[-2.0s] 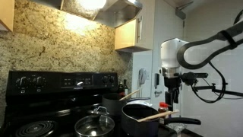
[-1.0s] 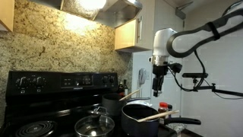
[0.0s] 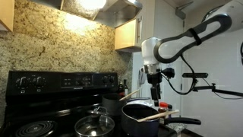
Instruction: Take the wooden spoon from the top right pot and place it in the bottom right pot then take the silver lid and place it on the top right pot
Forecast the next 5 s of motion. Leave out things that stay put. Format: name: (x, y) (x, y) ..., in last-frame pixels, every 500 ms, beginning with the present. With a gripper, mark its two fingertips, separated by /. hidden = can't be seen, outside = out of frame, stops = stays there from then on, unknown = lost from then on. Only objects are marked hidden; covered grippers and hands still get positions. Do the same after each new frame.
gripper: (159, 98)/(157, 105) (155, 100)/(153, 107) (150, 87)/(146, 92) (146, 78)/(141, 83) (143, 78)/(141, 82) (140, 83)/(138, 87) (136, 87)/(134, 91) (136, 88)/(134, 93) (136, 91)/(135, 94) (135, 92)/(134, 94) (135, 85)/(134, 87)

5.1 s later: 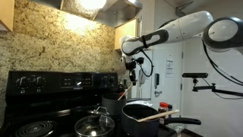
wooden spoon: (124, 94) (124, 97) (124, 97) (124, 97) (124, 97) (124, 97) (124, 97) (124, 97) (123, 96) (123, 92) (124, 87)
gripper: (135, 83)/(135, 85) (136, 72)/(135, 74) (136, 72)/(136, 74) (135, 77)/(134, 81) (132, 86)/(133, 90) (134, 89)/(136, 92) (133, 92)/(134, 94) (133, 92)/(134, 93) (133, 92)/(134, 92) (133, 82)/(133, 83) (137, 76)/(137, 77)

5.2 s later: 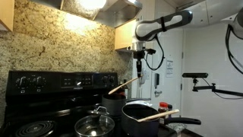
wooden spoon: (124, 84) (130, 86) (141, 88) (148, 93) (150, 98) (149, 102) (146, 107) (146, 110) (147, 112) stops
gripper: (139, 76)/(139, 77) (145, 78)/(146, 79) (159, 79)/(159, 80) (167, 84)/(168, 86) (169, 87)/(170, 89) (167, 92)/(169, 93) (161, 95)/(163, 96) (156, 98)/(158, 99) (153, 94)/(157, 97) (146, 80)/(148, 84) (129, 77)/(131, 80)

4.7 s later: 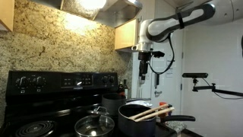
gripper: (141, 77)/(143, 80) (124, 79)/(127, 83) (121, 79)/(125, 84) (112, 83)/(118, 87) (105, 95)/(113, 98) (103, 100)/(112, 100) (100, 102)/(109, 104) (98, 105)/(107, 107) (97, 105)/(106, 107) (98, 106)/(105, 108) (99, 108)/(103, 110)

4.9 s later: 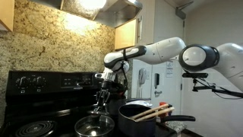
glass lid with silver handle: (100, 112) (99, 112) (98, 111) (97, 105) (95, 101) (91, 95) (97, 86) (105, 87) (110, 90) (113, 93) (115, 93)
gripper: (99, 108)/(103, 110) (100, 109)/(101, 110) (99, 108)/(101, 109) (98, 101)/(100, 102) (96, 98)/(98, 99) (92, 92)/(94, 93) (98, 82)/(99, 83) (106, 84)/(106, 85) (111, 87)/(111, 88) (114, 89)/(114, 90) (116, 89)/(116, 90)

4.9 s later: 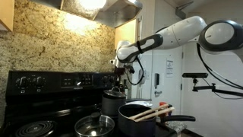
gripper: (116, 89)/(116, 90) (115, 91)/(115, 92) (115, 90)/(115, 92) (116, 90)/(116, 91) (113, 90)/(113, 92) (114, 91)/(114, 92) (116, 91)/(116, 92) (114, 88)/(114, 91) (111, 83)/(112, 87) (122, 89)/(122, 93) (138, 85)/(140, 87)

